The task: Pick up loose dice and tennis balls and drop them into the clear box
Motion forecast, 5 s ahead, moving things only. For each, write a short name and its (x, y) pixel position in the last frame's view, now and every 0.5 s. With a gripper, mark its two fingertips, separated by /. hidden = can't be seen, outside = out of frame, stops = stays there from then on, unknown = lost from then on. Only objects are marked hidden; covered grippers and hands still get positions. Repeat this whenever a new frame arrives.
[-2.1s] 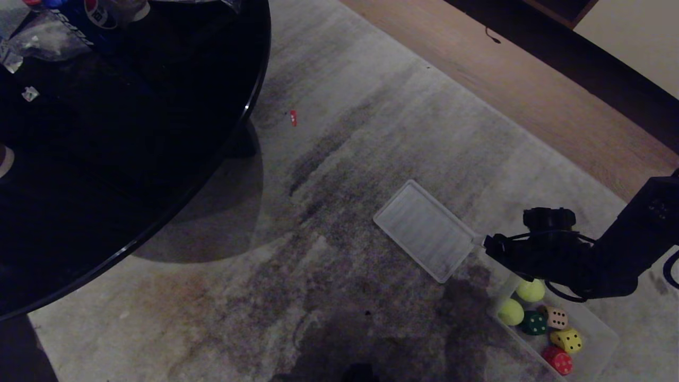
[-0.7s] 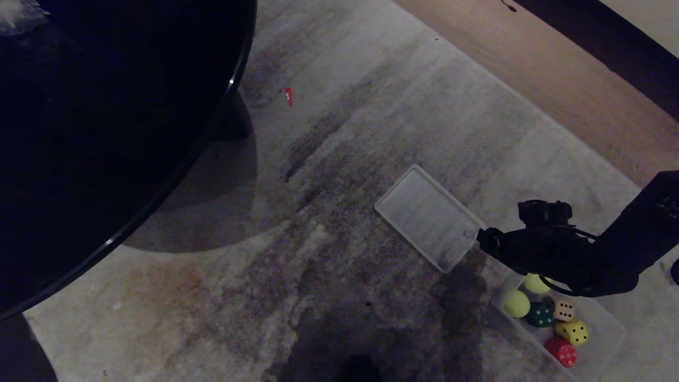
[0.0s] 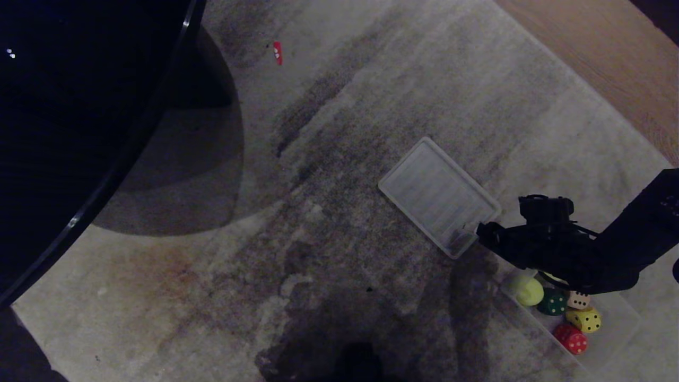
translucent plastic box lid: (440, 197) (441, 194) (441, 194) (441, 194) (441, 194) (442, 201) (452, 204) (472, 193) (515, 263) (560, 338) (586, 375)
robot's right gripper: (467, 229)/(501, 250) (469, 225)/(503, 245) (469, 229)/(503, 250) (468, 232)/(502, 252) (475, 238)/(509, 256) (482, 244)/(495, 251) (497, 239)/(497, 240) (529, 234)/(530, 234) (639, 288)/(640, 288) outside outside

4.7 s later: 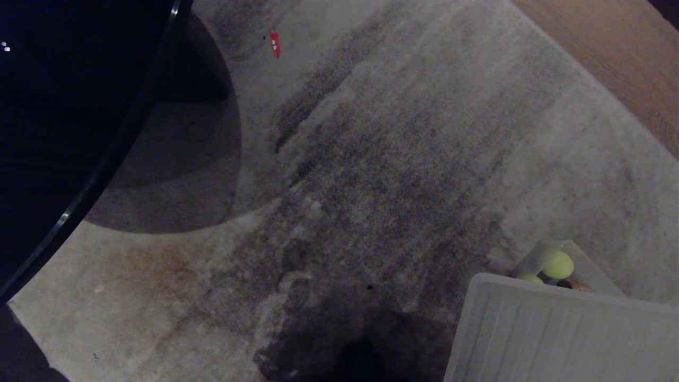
translucent plastic box lid: (581, 374) (589, 377) stops

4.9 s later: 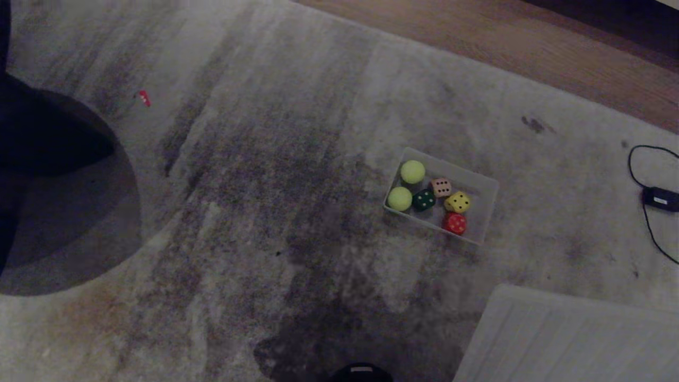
translucent plastic box lid: (594, 379) (594, 379) (596, 339) (555, 256) (488, 177) (439, 156) (428, 171) (418, 187) stops
robot's right gripper: outside outside outside (657, 290)/(659, 291) (544, 202)/(544, 203) (479, 196)/(480, 196) (462, 206)/(462, 206) (461, 214)/(461, 214) (466, 207)/(467, 207) (457, 198)/(473, 202) (446, 192)/(468, 197)

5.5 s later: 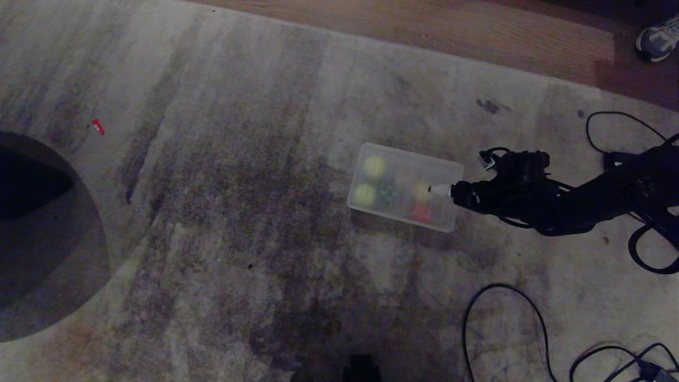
translucent plastic box lid: (406, 188) (405, 188) (405, 188) (405, 188) (405, 188) (405, 188) (405, 188) (405, 188) (405, 190) (400, 203) (397, 217)
robot's right gripper: (430, 188)/(454, 196) (433, 199)/(459, 207) (450, 205)/(478, 215) (532, 233)/(546, 238) (628, 332)/(630, 332) outside outside stops

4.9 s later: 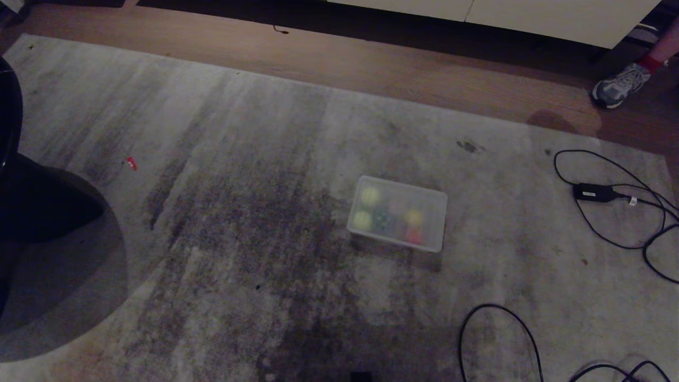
translucent plastic box lid: (398, 213) (395, 228) (392, 243) (390, 258) (389, 272) (388, 287) (387, 295) (424, 307) (481, 328) (548, 362) hidden

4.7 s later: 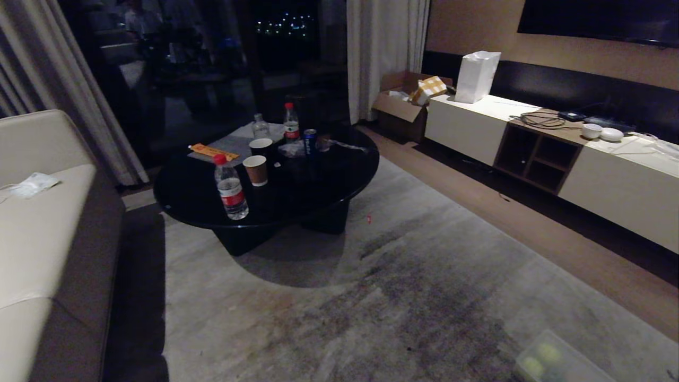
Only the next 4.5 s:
translucent plastic box lid: (570, 375) hidden hidden hidden hidden hidden hidden (628, 378) (617, 363) (607, 348)

